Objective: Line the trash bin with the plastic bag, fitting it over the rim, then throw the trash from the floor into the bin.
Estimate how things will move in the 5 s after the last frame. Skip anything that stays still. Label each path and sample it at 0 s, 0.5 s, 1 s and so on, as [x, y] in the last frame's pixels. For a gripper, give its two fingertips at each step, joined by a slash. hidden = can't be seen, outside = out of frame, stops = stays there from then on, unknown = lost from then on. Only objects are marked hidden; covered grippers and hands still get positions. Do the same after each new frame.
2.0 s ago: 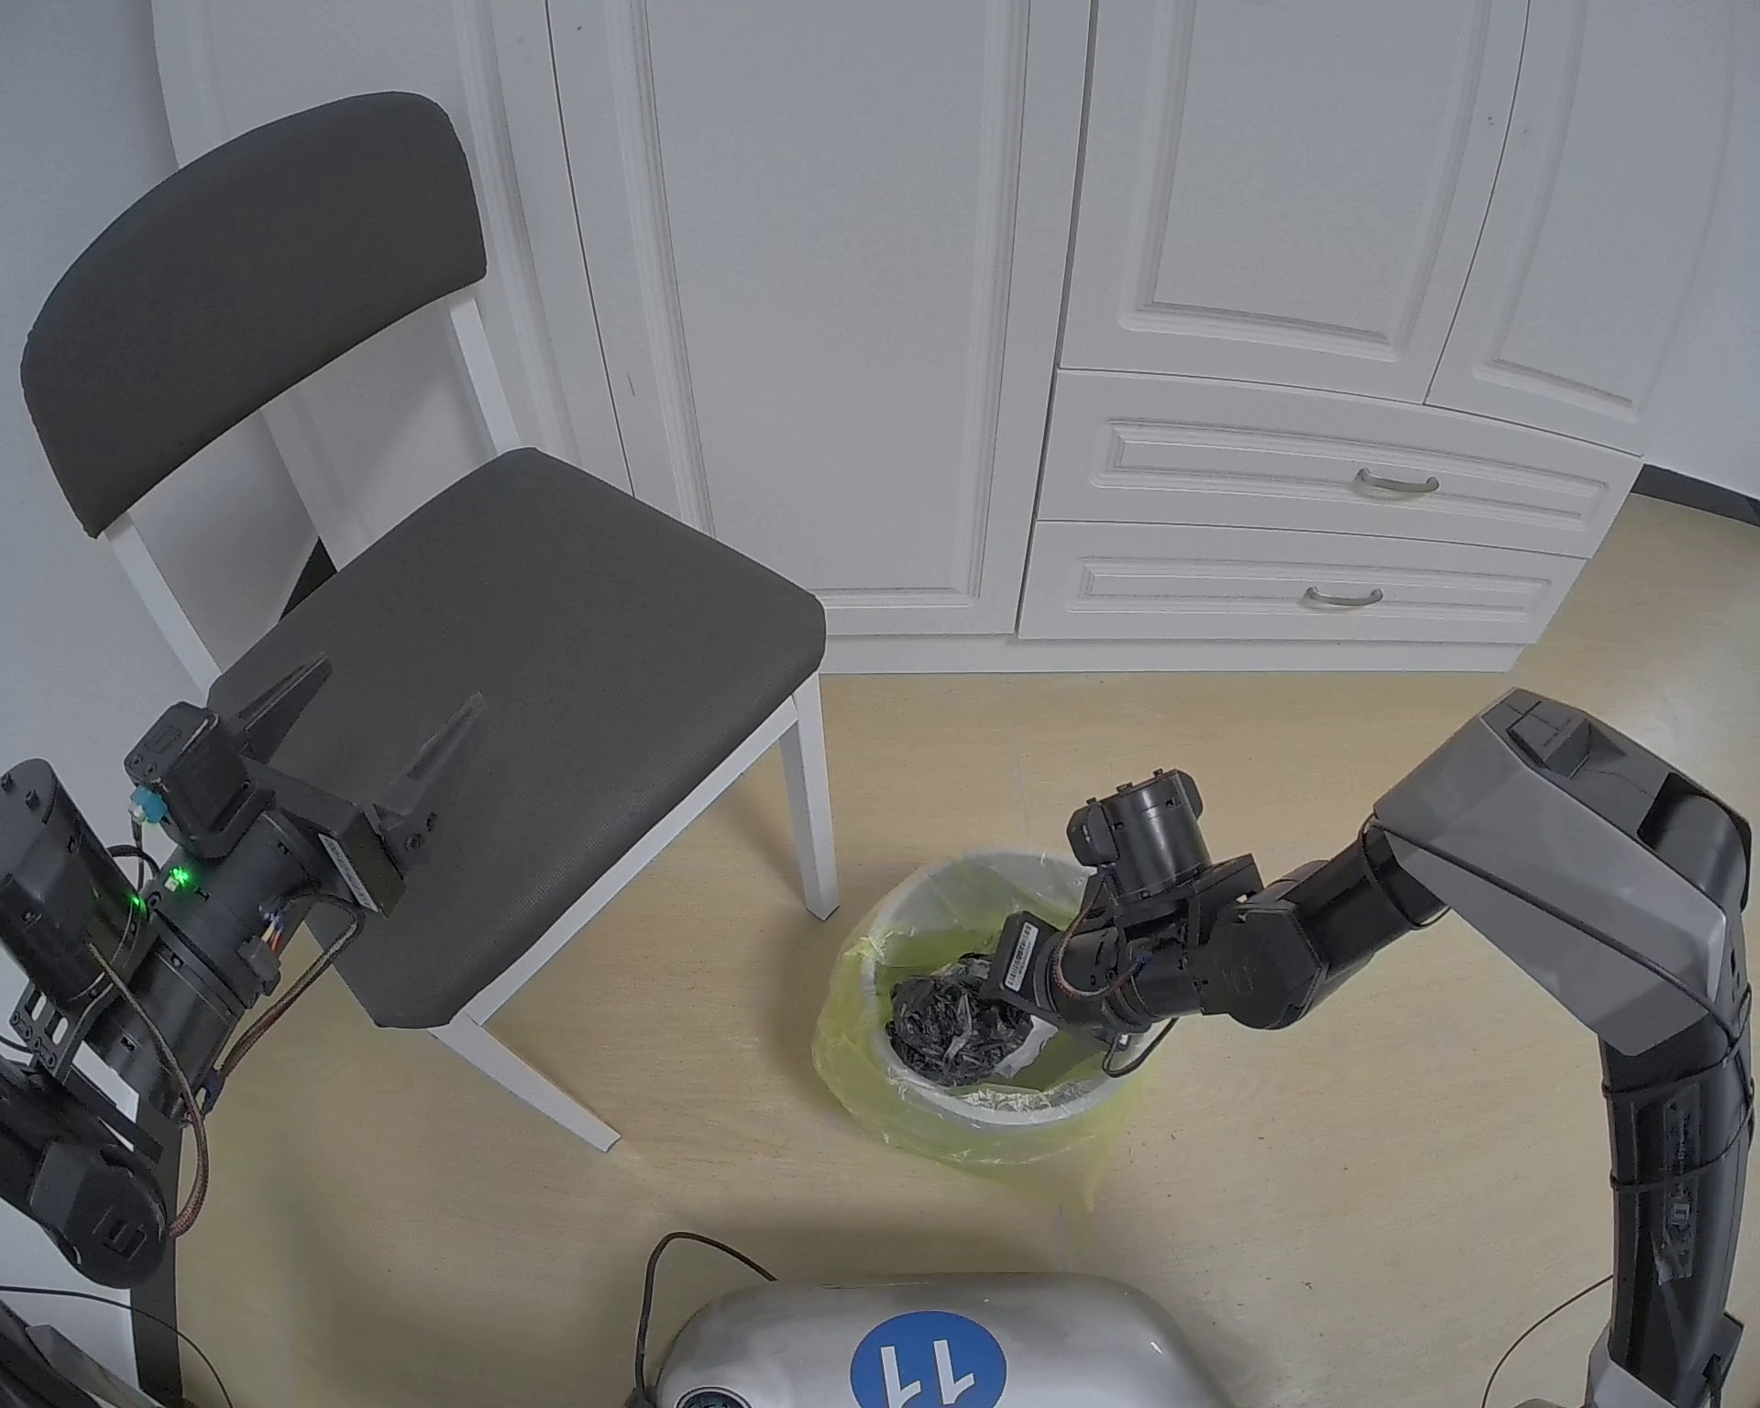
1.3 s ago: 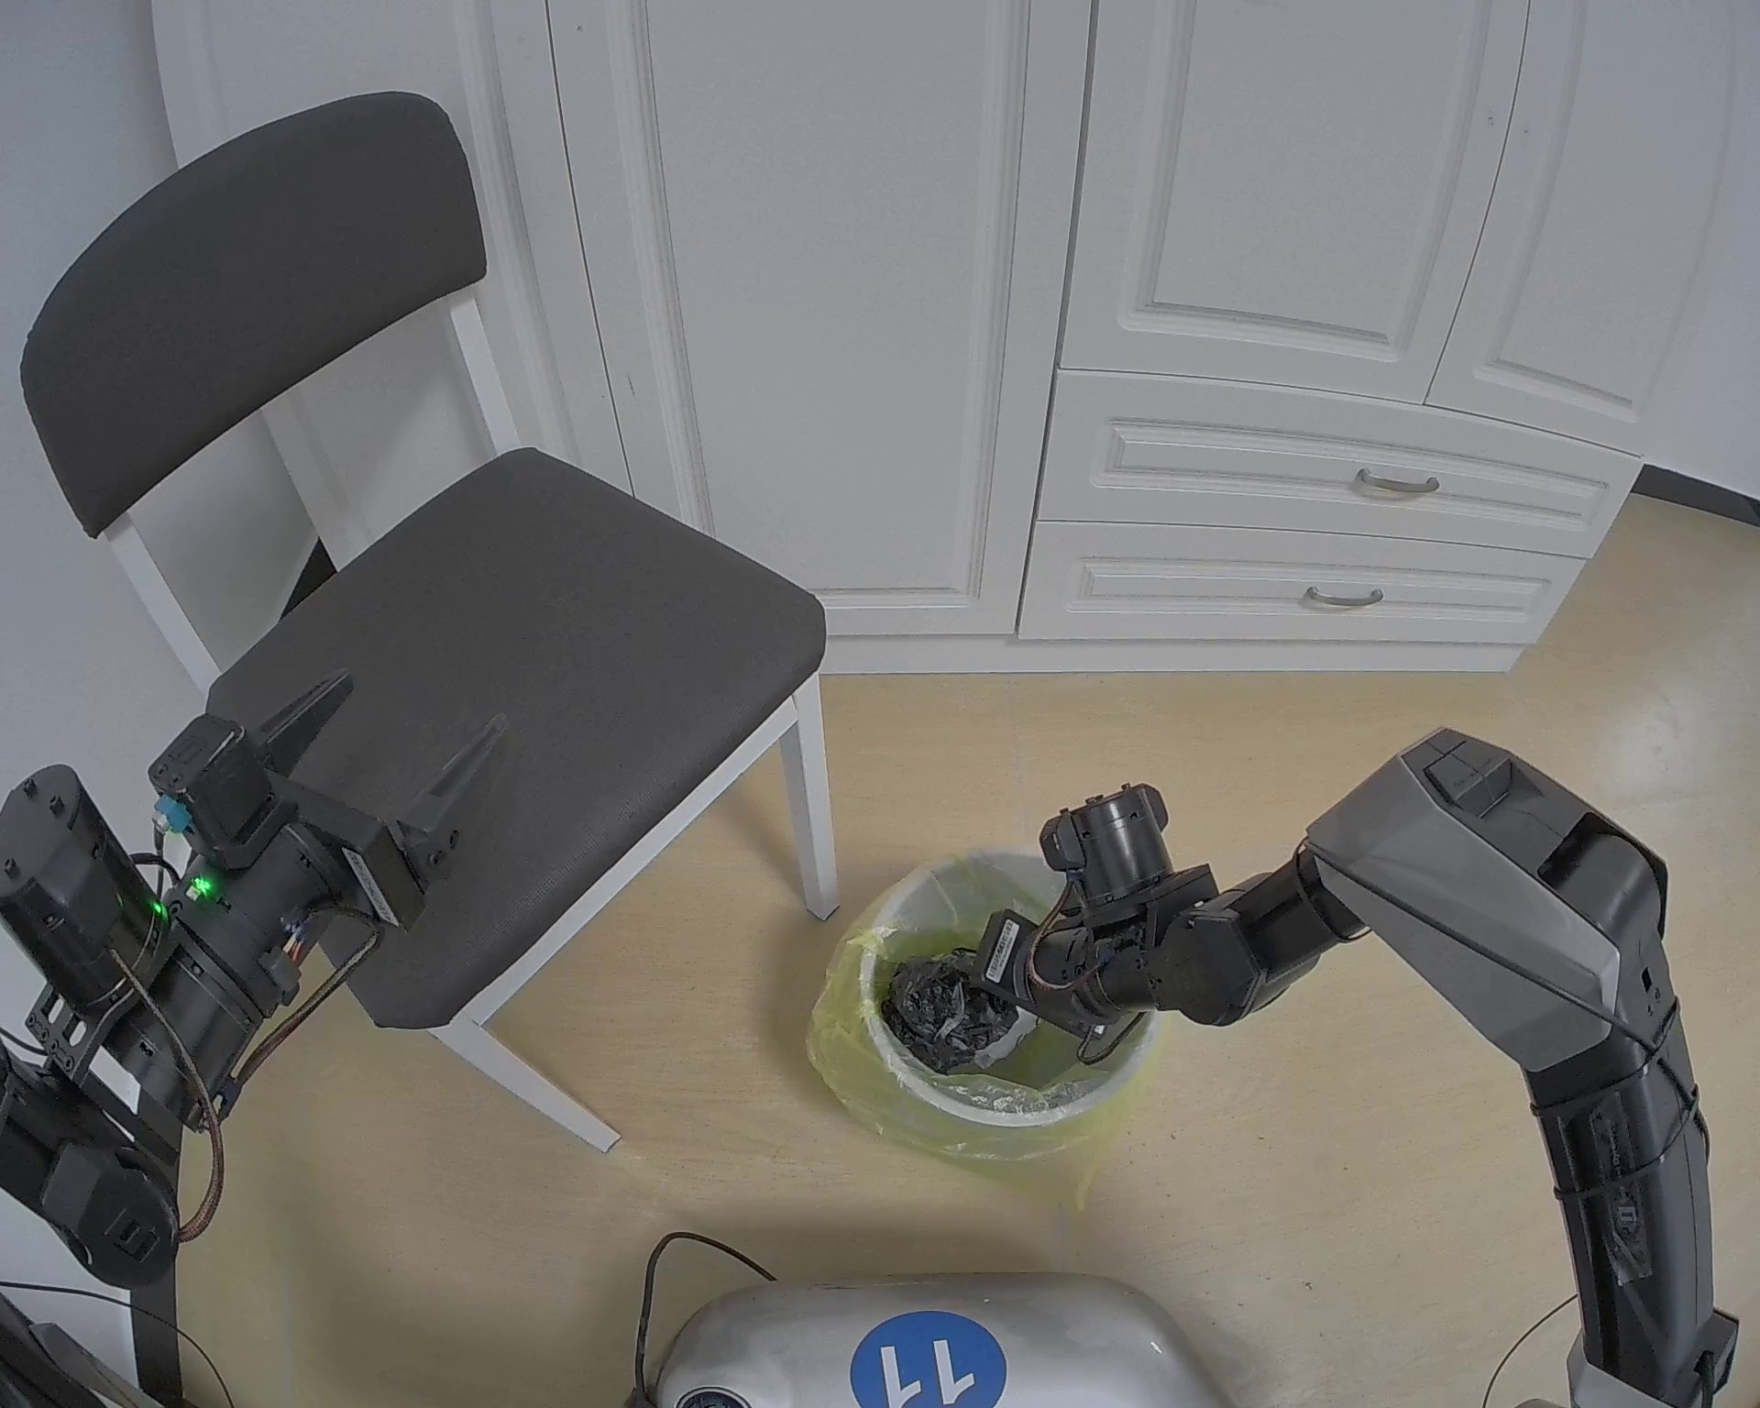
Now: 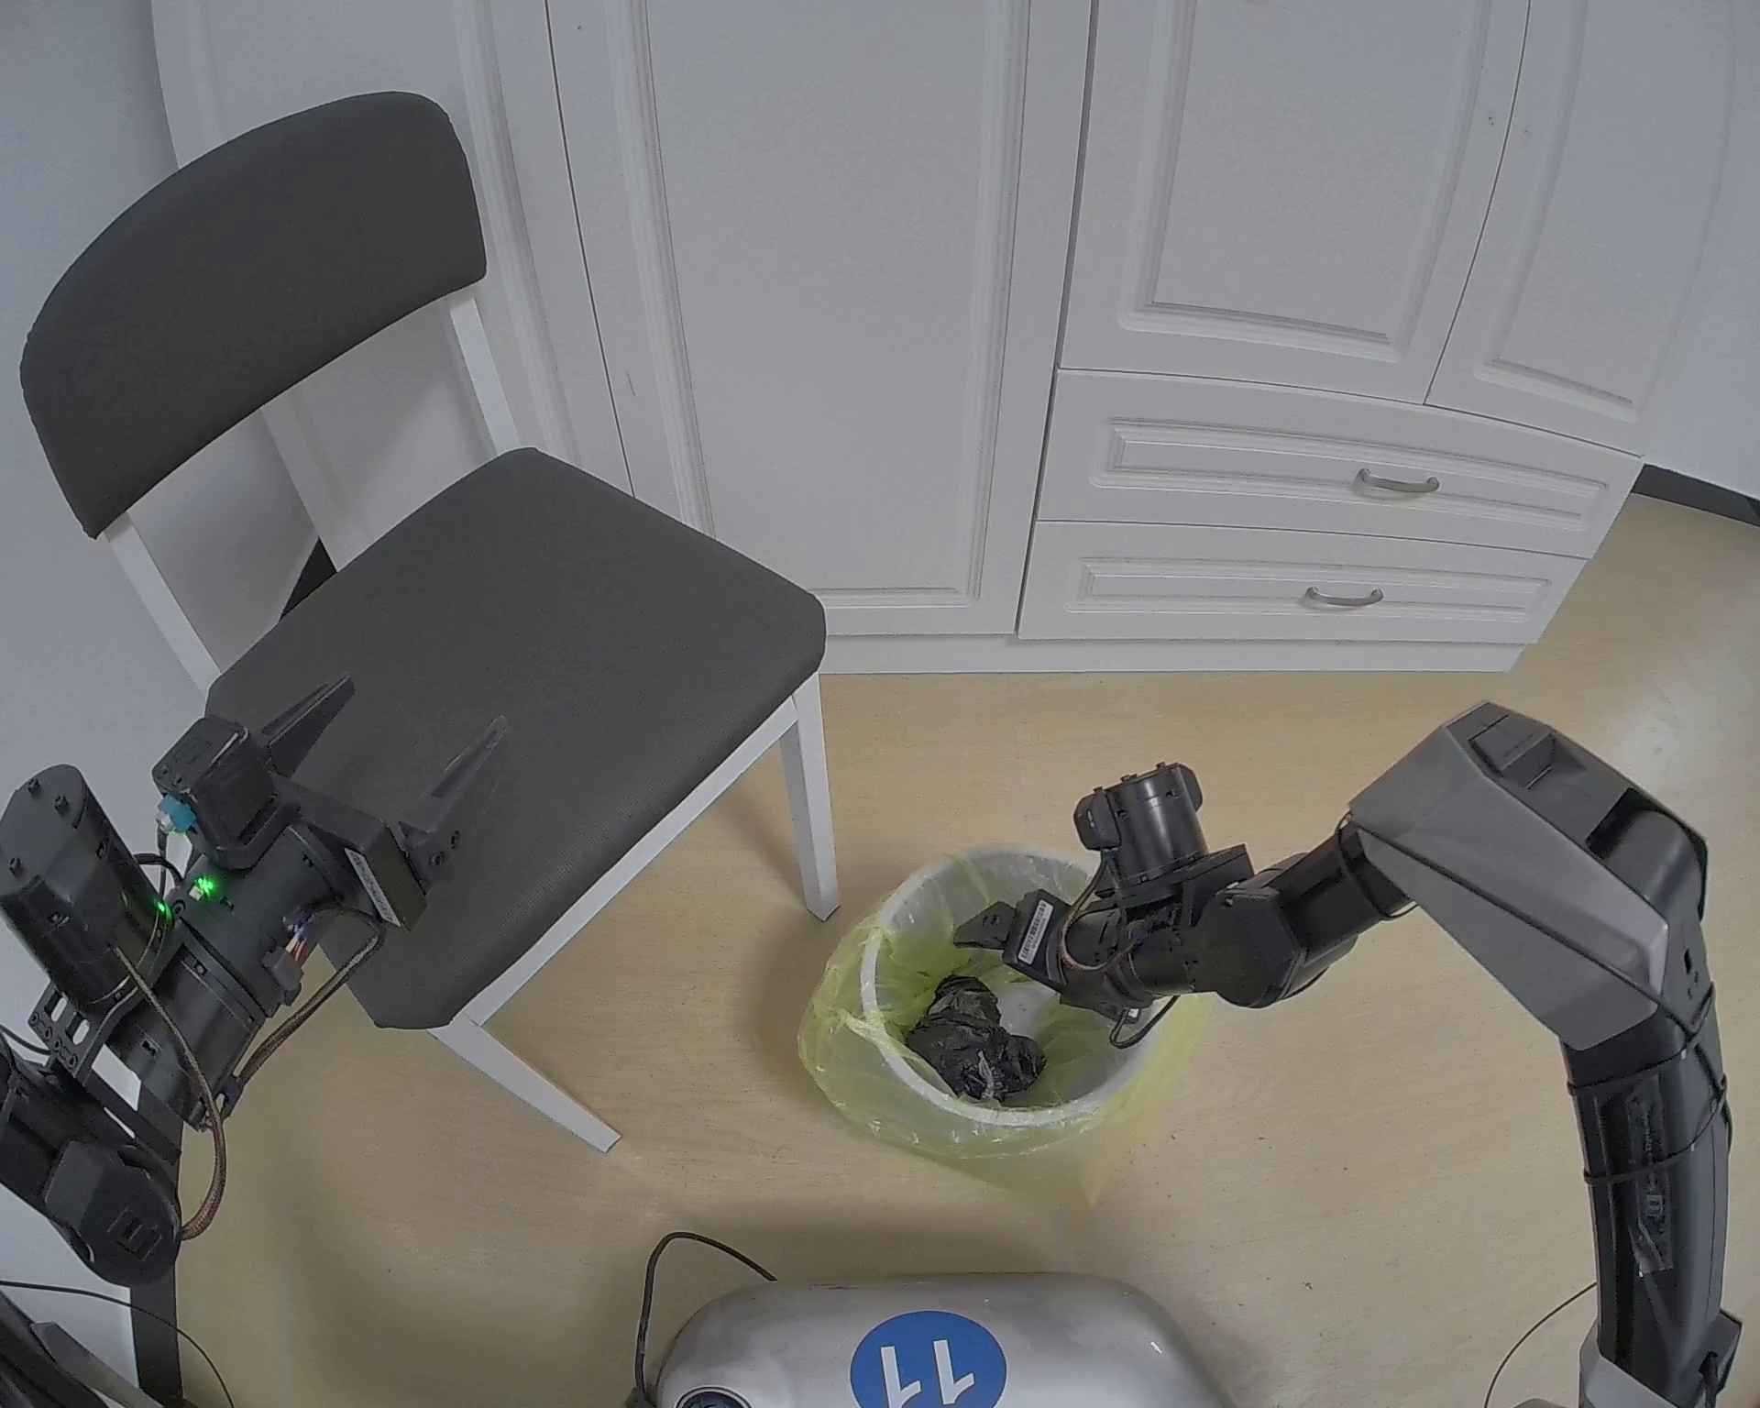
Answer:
robot's left gripper: [353, 694]/[502, 737] [329, 690]/[477, 729] [228, 676]/[372, 714] [66, 667]/[195, 682] outside/[106, 637] outside/[87, 635] outside outside outside outside outside
robot's right gripper: [963, 941]/[1063, 994] [1054, 891]/[1161, 932] [1285, 822]/[1389, 832] [1534, 676]/[1636, 677] [1670, 574]/[1757, 598] [1735, 484]/outside outside outside stops

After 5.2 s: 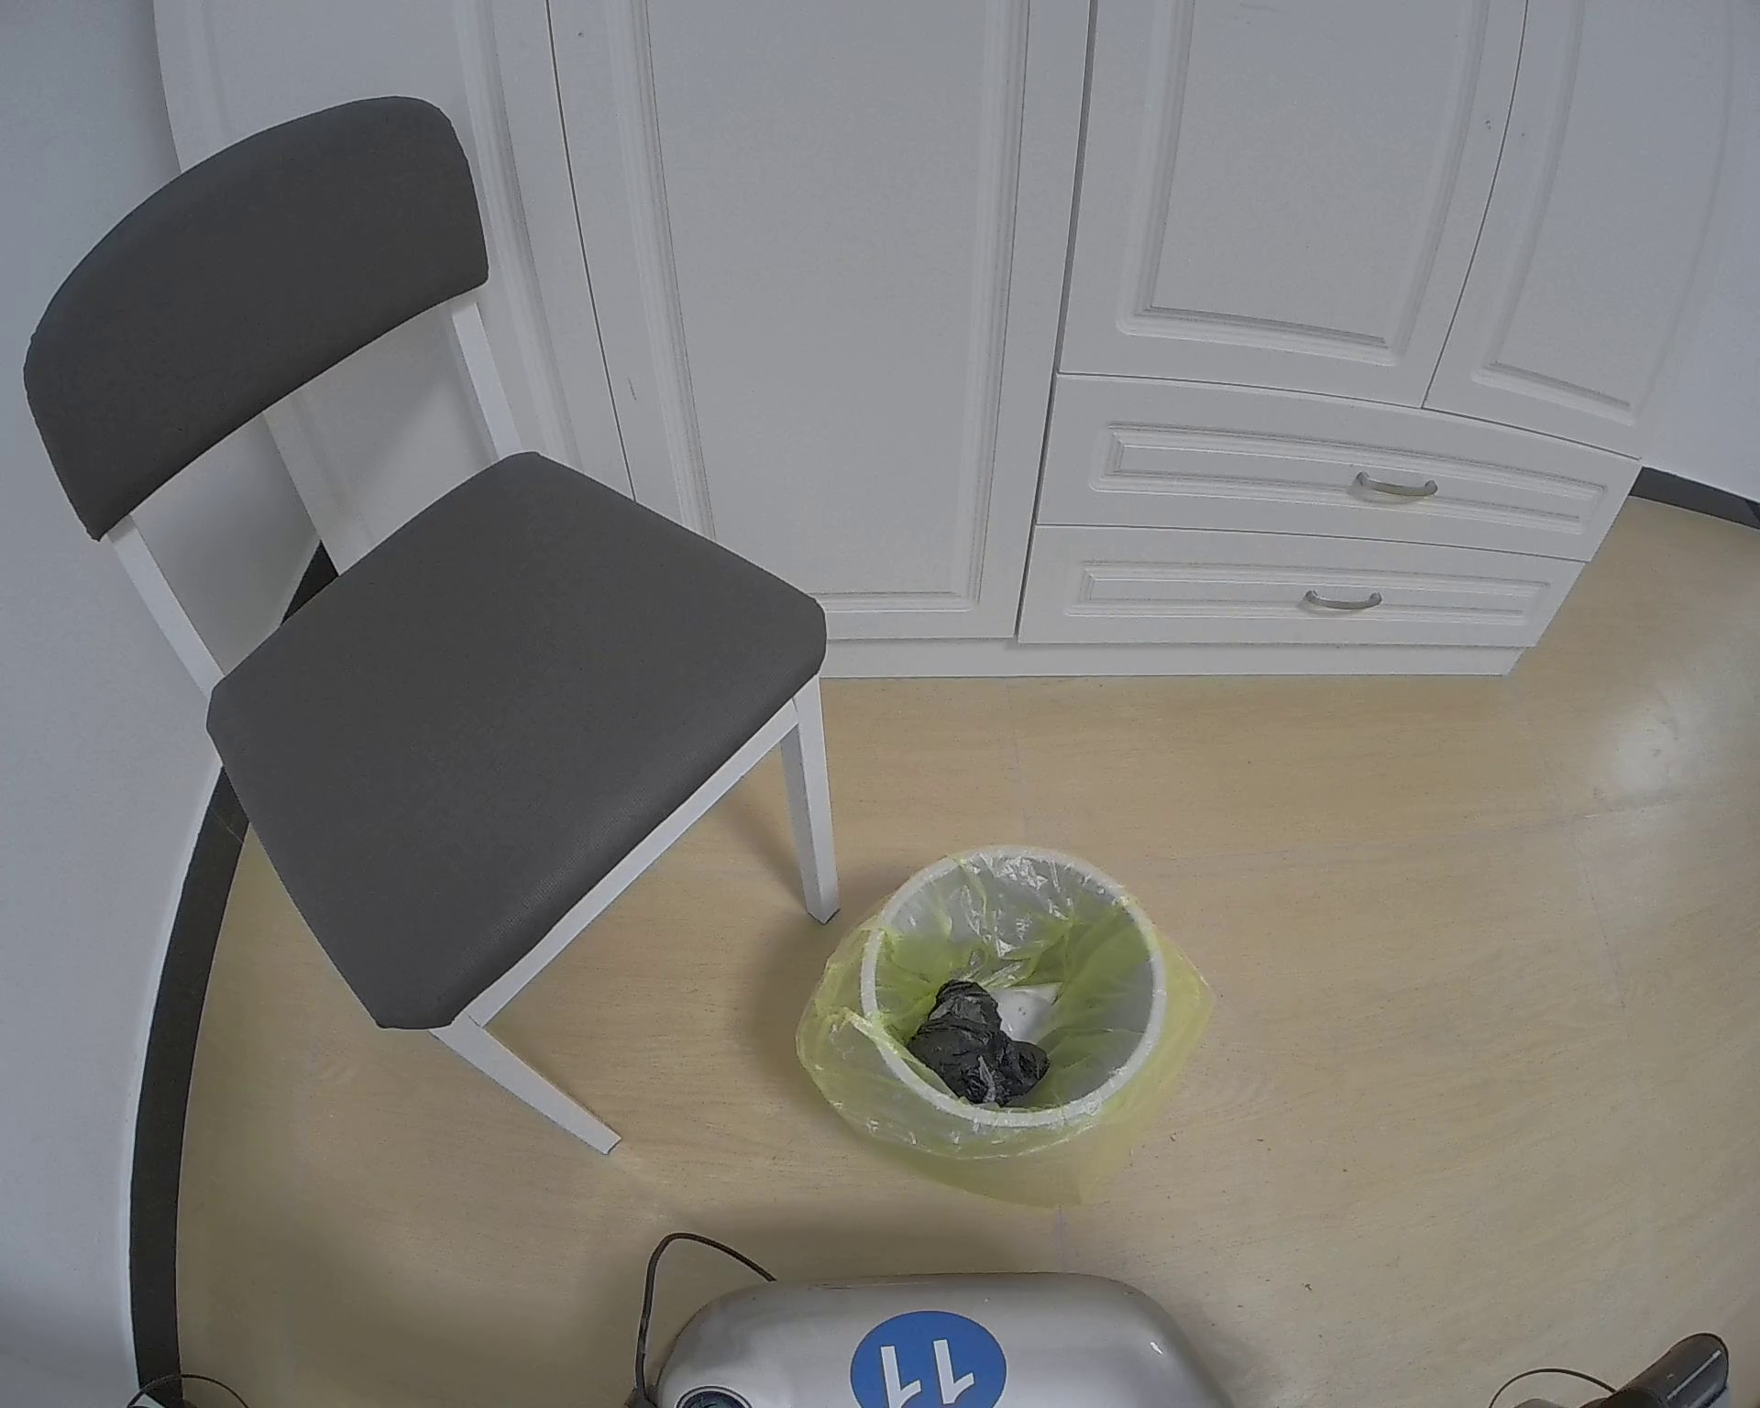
robot's left gripper: outside outside/[6, 1126] outside/[62, 1143] [38, 1152]/[164, 1213] [49, 1168]/[167, 1217] [46, 1167]/[167, 1217] [47, 1165]/[170, 1219] [43, 1164]/[166, 1217] [49, 1164]/[174, 1223] [87, 1189]/[216, 1259] [82, 1188]/[212, 1255]
robot's right gripper: outside outside outside outside [1732, 1104]/outside [1680, 1154]/[1753, 1121] [1656, 1180]/[1739, 1122] [1650, 1186]/[1748, 1115] [1633, 1203]/[1730, 1137] stops

